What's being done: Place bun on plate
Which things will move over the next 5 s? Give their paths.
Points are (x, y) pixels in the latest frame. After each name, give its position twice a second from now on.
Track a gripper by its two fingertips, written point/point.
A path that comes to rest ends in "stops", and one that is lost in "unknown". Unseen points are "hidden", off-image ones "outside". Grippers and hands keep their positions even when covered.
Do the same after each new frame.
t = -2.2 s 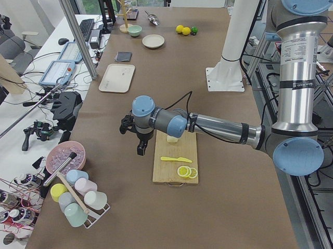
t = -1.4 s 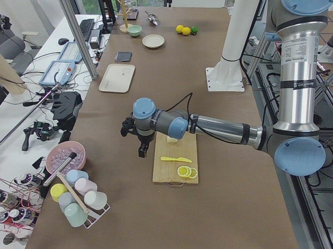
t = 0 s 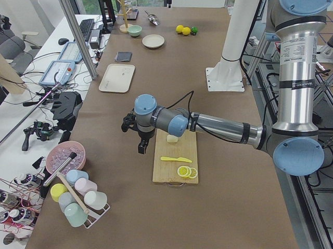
round cream plate: (153, 41) (153, 41) (153, 41) (153, 41) (153, 41) (153, 41) (153, 41) (154, 43) (154, 47) (160, 60) (167, 76)
robot's right gripper: (167, 6)/(166, 1) (167, 7)/(165, 2) (167, 8)/(164, 5) (162, 14)/(160, 11) (157, 25)/(156, 21) (156, 34)/(156, 30) (156, 37)/(156, 33) (155, 37)/(155, 36) (155, 38)/(155, 37) (161, 58)/(161, 57) (168, 70)/(168, 70)

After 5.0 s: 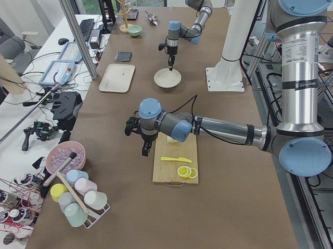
pale yellow bun: (172, 138) (172, 138) (172, 138) (172, 138) (172, 138) (171, 132) (168, 116) (169, 99) (169, 81) stops
robot's left gripper: (147, 154)/(152, 139) (147, 153)/(152, 138) (157, 143)/(157, 128) (170, 147)/(171, 134) (174, 147)/(174, 134) (174, 139)/(174, 135) (170, 118)/(170, 117) (166, 90)/(166, 88) (169, 80)/(169, 79) (170, 82)/(170, 78) (170, 84)/(169, 75)
robot's right gripper: (169, 70)/(169, 70) (167, 70)/(169, 67) (158, 54)/(161, 51) (155, 43)/(157, 39) (155, 40)/(156, 36) (155, 39)/(156, 35) (156, 34)/(158, 30) (158, 31)/(159, 27) stops

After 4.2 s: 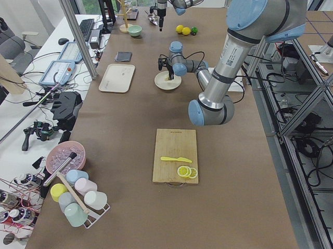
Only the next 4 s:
robot's left gripper: (170, 80)/(170, 79) (170, 83)/(169, 77) (168, 82)/(168, 73) (154, 86)/(155, 77) (134, 114)/(141, 103) (132, 156)/(141, 141) (137, 165)/(144, 149) (139, 167)/(146, 151) (141, 167)/(148, 150)
robot's right gripper: (159, 30)/(160, 26) (159, 30)/(159, 26) (158, 29)/(159, 25) (156, 20)/(156, 15) (157, 9)/(156, 4) (158, 7)/(157, 2) stops

